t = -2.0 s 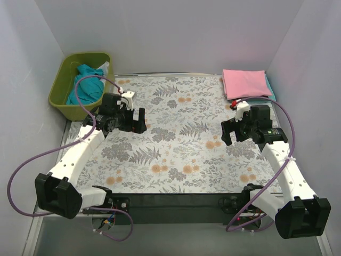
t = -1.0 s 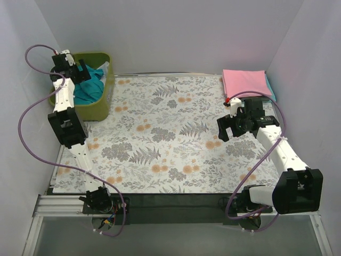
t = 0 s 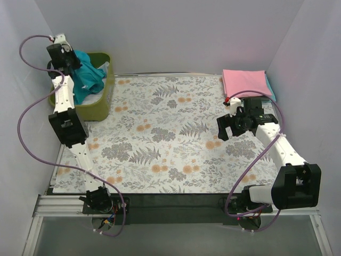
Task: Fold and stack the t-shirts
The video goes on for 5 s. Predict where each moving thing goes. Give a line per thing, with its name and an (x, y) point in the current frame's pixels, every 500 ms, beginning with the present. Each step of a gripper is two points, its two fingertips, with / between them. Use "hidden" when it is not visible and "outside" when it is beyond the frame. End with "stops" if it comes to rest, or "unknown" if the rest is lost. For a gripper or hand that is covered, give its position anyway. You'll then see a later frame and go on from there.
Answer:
teal t-shirt: (85, 78) (84, 29) (178, 72) (178, 105) (178, 139) (178, 135) (180, 132) (180, 131) (180, 130) (183, 129) (185, 128)
robot's left gripper: (78, 61)/(80, 60) outside (151, 34)/(152, 34) (137, 118)/(146, 115) (146, 139)/(154, 144) (136, 153)/(142, 157) (126, 132)/(135, 137) (131, 146)/(138, 154) (136, 157)/(138, 160) (133, 138)/(134, 139) (122, 131)/(127, 134)
robot's right gripper: (219, 136)/(235, 129) (220, 135)/(236, 127) (224, 133)/(240, 126) (227, 137)/(242, 129) (215, 142)/(224, 136) (203, 140)/(207, 136) (217, 120)/(224, 114) (204, 159)/(208, 150) (209, 155)/(210, 154) (228, 147)/(228, 147) (224, 143)/(224, 142)

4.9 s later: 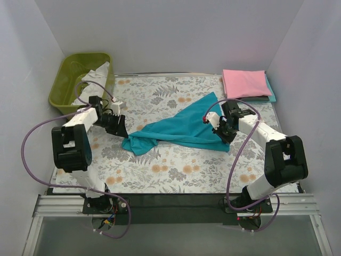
teal t-shirt: (185, 128) (186, 128) (187, 128) (187, 120) (187, 102) (186, 89) (185, 115) (187, 146) (178, 146) stops
robot's left gripper: (124, 135)/(128, 136) (134, 144)/(139, 150) (137, 153)/(140, 156) (136, 127)/(137, 128) (119, 73)/(121, 74) (107, 61)/(109, 62) (66, 77)/(69, 78) (117, 91)/(119, 91) (132, 86)/(138, 87) (129, 100)/(135, 101) (128, 134)/(135, 135)
robot's right gripper: (224, 143)/(224, 142) (223, 142)/(224, 141) (224, 141)/(224, 140) (229, 129)/(229, 128) (248, 79)/(249, 78) (265, 65)/(266, 64) (296, 69)/(298, 68) (240, 92)/(241, 91) (223, 94)/(230, 86) (226, 115)/(232, 108) (226, 143)/(230, 137)

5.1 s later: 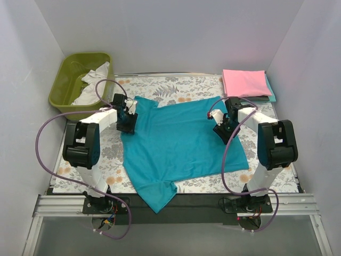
teal t-shirt: (177, 146) (174, 130) (174, 130) (174, 130) (173, 136) (173, 140) stops
robot's left gripper: (127, 132)/(133, 134) (123, 113)/(131, 115) (124, 126)/(132, 128) (123, 147)/(128, 150) (112, 157)/(121, 162) (107, 133)/(116, 138) (128, 95)/(136, 97) (129, 95)/(137, 97) (129, 99)/(138, 101) (128, 94)/(137, 96) (131, 98)/(138, 99)
robot's right gripper: (225, 144)/(230, 138) (221, 134)/(226, 128) (225, 140)/(228, 136) (227, 148)/(229, 145) (227, 165)/(231, 159) (228, 140)/(232, 134) (225, 96)/(229, 93) (220, 99)/(224, 97) (220, 102)/(225, 100) (221, 101)/(222, 101) (220, 101)/(221, 101)

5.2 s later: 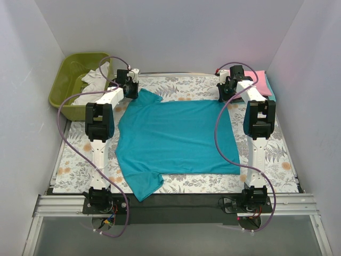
robot's left gripper: (136, 96)/(138, 97) (134, 95)/(135, 95) (132, 88)/(133, 88) (129, 96)/(131, 97) (128, 104)/(129, 105) (131, 123)/(132, 124) (129, 114)/(135, 116) (136, 121)/(142, 123) (139, 124)/(140, 124) (140, 141)/(142, 144) (144, 124)/(148, 128)
robot's right gripper: (220, 101)/(220, 101) (221, 97)/(222, 97) (222, 96)/(223, 96) (226, 99)/(227, 99) (226, 108)/(227, 108) (226, 117)/(227, 115) (225, 116)/(230, 111) (222, 120)/(227, 116) stops

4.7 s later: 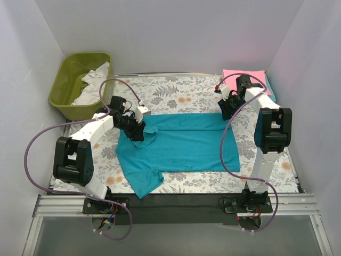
robot's left gripper: (141, 136)/(144, 140) (153, 132)/(155, 135) (147, 128)/(151, 132) (126, 122)/(133, 123) (121, 131)/(128, 132) (118, 130)/(123, 130) (119, 130)/(125, 130) (122, 125)/(126, 125) (120, 121)/(122, 121) (119, 120)/(123, 120) (122, 111)/(128, 113)
robot's right gripper: (224, 120)/(227, 116) (223, 120)/(226, 118) (227, 124)/(230, 121) (224, 124)/(228, 119) (226, 127)/(228, 125) (229, 130)/(230, 129) (228, 129)/(229, 128) (228, 129)/(229, 128) (229, 129)/(229, 129) (227, 133)/(229, 130) (222, 113)/(224, 111)

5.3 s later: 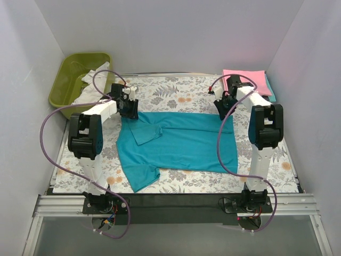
teal t-shirt: (173, 144) (172, 139) (171, 132) (171, 132) (171, 132) (171, 132) (171, 132) (172, 131) (173, 129) (174, 125) (174, 124)
robot's left gripper: (133, 117)/(138, 118) (128, 113)/(133, 113) (127, 103)/(137, 105) (120, 141)/(128, 146) (119, 149)/(126, 155) (120, 158)/(126, 165) (127, 162)/(130, 168) (127, 165)/(128, 167) (126, 154)/(127, 155) (125, 127)/(126, 128) (128, 118)/(129, 118)
robot's right gripper: (221, 120)/(222, 118) (219, 111)/(221, 109) (216, 107)/(224, 100) (228, 159)/(232, 153) (225, 162)/(228, 156) (229, 160)/(230, 157) (230, 159)/(230, 158) (230, 157)/(230, 156) (233, 149)/(233, 148) (231, 132)/(231, 131) (228, 124)/(228, 123)

